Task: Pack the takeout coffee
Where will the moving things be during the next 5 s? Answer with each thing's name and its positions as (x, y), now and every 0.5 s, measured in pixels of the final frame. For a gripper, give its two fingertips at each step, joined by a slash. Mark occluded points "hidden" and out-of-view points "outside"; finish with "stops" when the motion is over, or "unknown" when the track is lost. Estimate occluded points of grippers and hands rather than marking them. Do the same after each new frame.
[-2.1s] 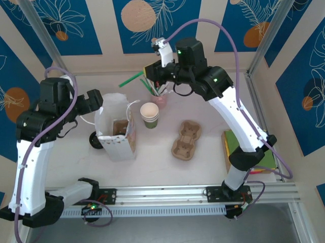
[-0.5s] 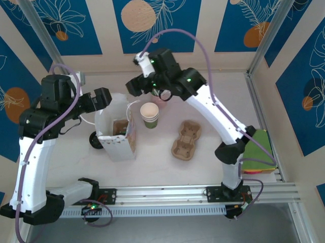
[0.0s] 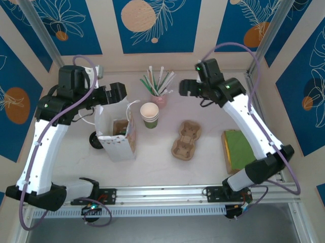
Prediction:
green napkin: (250, 149) (250, 149) (249, 149) (249, 149) (248, 148) (247, 146) (247, 147) (246, 147) (246, 141) (237, 120) (197, 85)
robot's left gripper: (107, 94)/(125, 90) (126, 94)/(143, 93) (129, 94)/(146, 94) (128, 93)/(145, 94) (127, 93)/(144, 94) (126, 92)/(144, 93) (125, 93)/(143, 94) (124, 94)/(142, 95) (124, 94)/(142, 95) (122, 93)/(140, 94) (104, 91)/(125, 88)
robot's right gripper: (184, 88)/(204, 88) (228, 121)/(246, 131) (239, 135)/(252, 149) (237, 138)/(248, 152) (243, 145)/(243, 145) (246, 138)/(246, 138) (238, 140)/(246, 151) (238, 146)/(242, 152) (243, 146)/(243, 146) (241, 126)/(241, 126) (203, 88)/(203, 88)

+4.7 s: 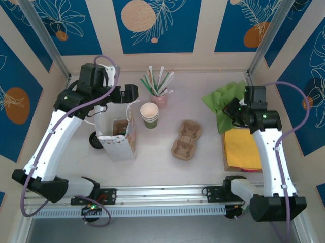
green napkin: (226, 104) (177, 71) (129, 59) (106, 74) (101, 91) (100, 93) (113, 119) (113, 120) (113, 121) (114, 122) (115, 123)
robot's left gripper: (117, 91)/(136, 91) (96, 94)/(118, 89) (81, 101)/(103, 95) (69, 109)/(92, 102) (66, 112)/(90, 105) (66, 112)/(89, 105) (65, 113)/(89, 106) (70, 111)/(93, 104) (73, 99)/(96, 91) (56, 107)/(74, 95) (69, 136)/(86, 127)
robot's right gripper: (229, 110)/(229, 110) (182, 78)/(182, 78) (135, 68)/(135, 68) (110, 82)/(110, 82) (107, 99)/(107, 99) (107, 102)/(107, 102) (106, 104)/(113, 106) (108, 93)/(116, 94) (152, 77)/(164, 80) (206, 86)/(221, 94) (212, 113)/(230, 116)

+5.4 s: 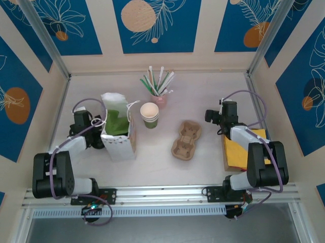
green napkin: (116, 124) (118, 125) (118, 124) (112, 124) (112, 125) (117, 124) (118, 124) (120, 124) (121, 124) (125, 125) (128, 125)
white paper bag: (118, 128) (120, 128) (120, 128) (116, 128) (116, 128) (121, 128) (123, 127) (124, 127) (125, 127) (128, 127) (130, 128)
robot's left gripper: (79, 126)/(96, 120) (82, 118)/(100, 114) (82, 120)/(98, 114) (94, 126)/(97, 123) (105, 138)/(107, 135) (113, 137)/(116, 133) (100, 135)/(109, 127) (85, 124)/(100, 114) (79, 122)/(95, 114) (88, 119)/(105, 116) (92, 118)/(110, 118)
robot's right gripper: (210, 114)/(228, 116) (207, 112)/(224, 113) (207, 112)/(224, 112) (207, 112)/(223, 112) (206, 112)/(223, 112) stops

